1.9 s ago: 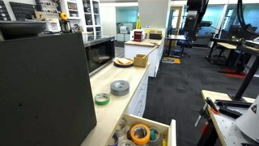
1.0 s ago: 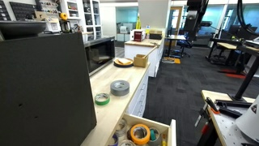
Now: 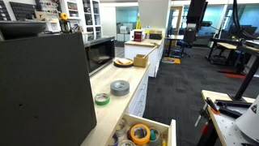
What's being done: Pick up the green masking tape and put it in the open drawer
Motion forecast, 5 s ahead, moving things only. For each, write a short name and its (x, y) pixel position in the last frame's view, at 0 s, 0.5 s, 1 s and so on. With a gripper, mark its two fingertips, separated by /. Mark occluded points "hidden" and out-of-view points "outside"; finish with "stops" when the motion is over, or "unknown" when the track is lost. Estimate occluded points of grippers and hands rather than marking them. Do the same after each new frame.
gripper: (188, 42)/(186, 41) (174, 50)/(173, 54) (159, 60)/(157, 67) (156, 61)/(153, 68) (156, 61)/(153, 68) (147, 63)/(145, 70) (134, 72)/(133, 79) (122, 77)/(122, 86) (116, 77)/(116, 85) (115, 81)/(117, 89) (111, 84)/(117, 93)

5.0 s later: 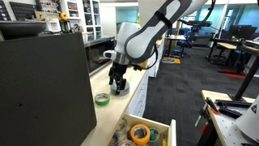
green masking tape roll: (102, 99) (102, 99) (102, 99) (102, 99) (102, 99) (102, 99) (103, 100) (104, 98) (102, 90) (113, 90) (125, 96)
gripper: (111, 84)/(117, 93) (107, 88)/(116, 96) (103, 90)/(114, 97) (103, 96)/(114, 103) (104, 98)/(115, 103) (107, 100)/(116, 105) (108, 101)/(112, 103) (109, 101)/(110, 102) (107, 94)/(108, 95) (117, 93)/(118, 94) (130, 99)/(131, 100)

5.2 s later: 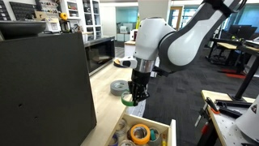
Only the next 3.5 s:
green masking tape roll: (130, 98) (136, 106) (138, 114) (140, 121) (139, 128) (139, 131) stops
gripper: (134, 103)/(135, 104) (139, 112)/(140, 113) (140, 119)/(141, 120) (142, 127)/(143, 128) (141, 133)/(142, 135) (134, 129)/(138, 138) (130, 113)/(136, 127) (133, 96)/(137, 108)

